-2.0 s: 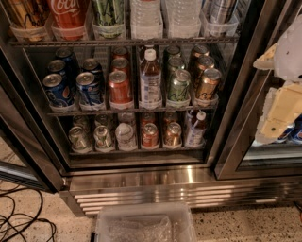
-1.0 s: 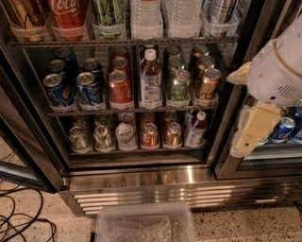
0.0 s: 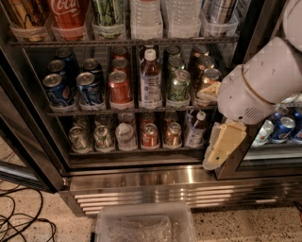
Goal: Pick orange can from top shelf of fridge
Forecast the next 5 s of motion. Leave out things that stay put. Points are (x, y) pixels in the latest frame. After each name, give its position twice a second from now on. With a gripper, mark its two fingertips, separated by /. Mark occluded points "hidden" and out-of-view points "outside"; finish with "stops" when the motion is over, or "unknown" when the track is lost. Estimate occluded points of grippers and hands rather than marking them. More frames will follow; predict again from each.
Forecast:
robot gripper: (197, 95)/(207, 168) (194, 95)/(203, 169) (192, 93)/(200, 169) (192, 70)/(190, 166) (163, 48)/(156, 180) (101, 14)/(95, 184) (74, 0)/(71, 188) (73, 1)/(63, 155) (83, 2)/(58, 122) (69, 18)/(44, 129) (56, 30)/(34, 144)

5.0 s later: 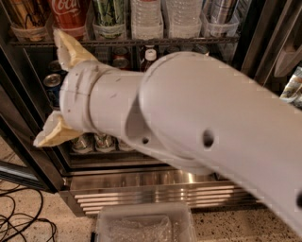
robot gripper: (56, 30)/(34, 144) (44, 22)/(19, 142) (49, 25)/(14, 135) (63, 34)/(15, 125) (76, 42)/(15, 116) (21, 11)/(4, 89) (0, 21)/(0, 111) (10, 41)/(0, 123) (39, 42)/(0, 116) (35, 32)/(0, 102) (28, 27)/(0, 97)

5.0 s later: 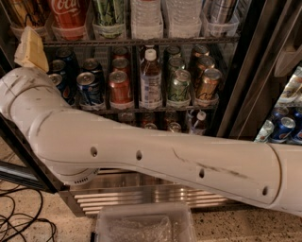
robot gripper: (28, 27)/(0, 97) (24, 36)/(0, 98) (21, 37)/(0, 87) (18, 37)/(0, 84) (13, 33)/(0, 76) (17, 21)/(0, 56) (17, 9)/(0, 38) (17, 5)/(0, 31) (14, 4)/(0, 26) (16, 3)/(0, 22) (18, 2)/(0, 19)

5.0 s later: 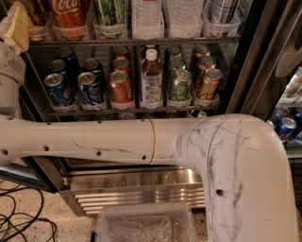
orange can: (26, 13) (26, 13) (26, 13) (26, 13) (26, 13) (26, 13) (25, 11) (23, 8) (20, 2) hidden hidden
robot gripper: (18, 2)/(0, 19) (35, 8)/(0, 16) (38, 9)/(1, 17) (39, 7)/(2, 14) (38, 3)/(1, 8) (37, 0)/(1, 4) (38, 0)/(3, 3) (37, 0)/(4, 2) (34, 0)/(1, 0) (16, 0)/(0, 0) (0, 0)/(0, 0)

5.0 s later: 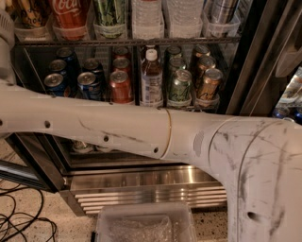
orange can: hidden hidden (2, 44) (17, 77) (45, 87) (68, 87) (69, 86) (112, 75) (155, 64) (135, 76) (101, 102)
robot gripper: (0, 0)/(0, 0) (5, 8)/(0, 15) (21, 32)/(0, 47) (38, 63)/(0, 81) (67, 71)/(26, 93) (86, 71)/(49, 91) (87, 70)/(50, 91) (128, 62)/(95, 81) (170, 54)/(139, 71) (146, 61)/(119, 88) (106, 81)/(87, 117)

